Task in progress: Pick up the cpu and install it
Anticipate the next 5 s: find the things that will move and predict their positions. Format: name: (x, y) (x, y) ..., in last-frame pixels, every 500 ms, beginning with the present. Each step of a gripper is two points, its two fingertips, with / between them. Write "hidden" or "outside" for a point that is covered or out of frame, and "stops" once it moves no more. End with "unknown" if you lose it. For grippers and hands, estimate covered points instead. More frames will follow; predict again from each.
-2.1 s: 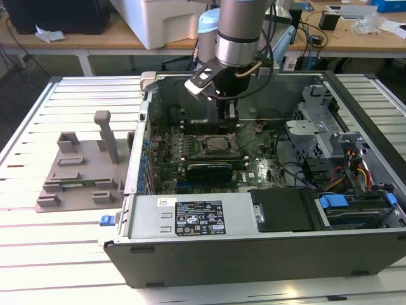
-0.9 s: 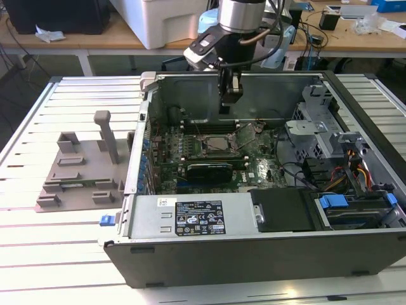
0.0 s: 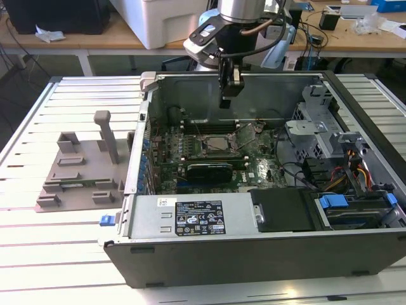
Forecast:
gripper: (224, 107)/(224, 107) (224, 107)/(224, 107) (224, 107)/(224, 107) (227, 106)/(227, 106) (236, 106)/(236, 106) (248, 106)/(248, 106) (254, 106)/(254, 106) (260, 106)/(260, 106) (264, 108)/(263, 108) (265, 115)/(265, 115) (265, 120)/(265, 120)

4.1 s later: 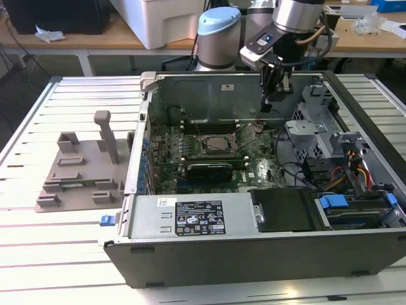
metal CPU socket retention plate: (244, 136) (244, 136) (244, 136) (244, 136) (244, 136) (243, 135) (240, 133) (238, 133) (236, 132) stops
gripper: (264, 110)/(264, 110) (265, 116)/(265, 116) (264, 121)/(264, 121) (263, 127)/(263, 126) (261, 130)/(261, 130) (256, 132)/(256, 132) (251, 132)/(251, 132) (248, 132)/(248, 132) (244, 132)/(244, 132) (242, 132)/(242, 132) (241, 132)/(240, 132)

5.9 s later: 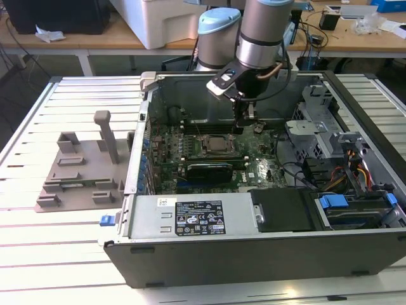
metal CPU socket retention plate: (232, 132) (230, 132) (227, 133) (225, 133) (222, 135) (219, 139) (218, 141) (218, 142) stops
gripper: (237, 132)/(237, 132) (233, 133)/(233, 133) (227, 135)/(227, 135) (222, 136)/(222, 135) (216, 137)/(216, 137) (208, 141)/(208, 141) (202, 143)/(202, 143) (205, 143)/(205, 143) (213, 142)/(213, 142) (220, 140)/(220, 140) (221, 131)/(221, 131)

